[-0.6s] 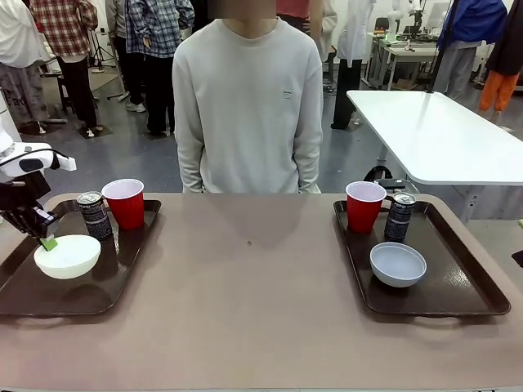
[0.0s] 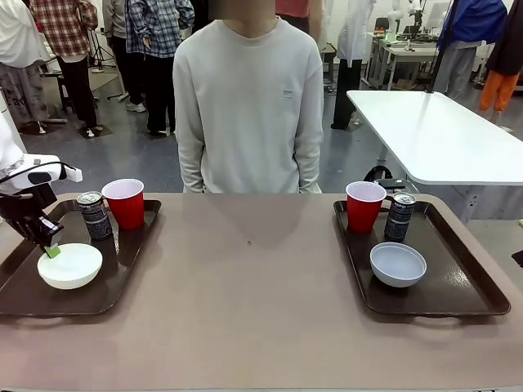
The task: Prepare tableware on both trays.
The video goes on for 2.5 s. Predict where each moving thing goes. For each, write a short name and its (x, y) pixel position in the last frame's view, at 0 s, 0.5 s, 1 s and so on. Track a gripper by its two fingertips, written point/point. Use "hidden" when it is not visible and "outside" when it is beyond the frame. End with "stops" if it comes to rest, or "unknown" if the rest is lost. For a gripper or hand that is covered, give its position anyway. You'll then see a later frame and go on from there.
robot's left gripper: (62, 256)/(45, 250) (60, 251)/(45, 245) (69, 231)/(38, 222) (69, 199)/(40, 209) (3, 150)/outside (41, 178)/(44, 215)

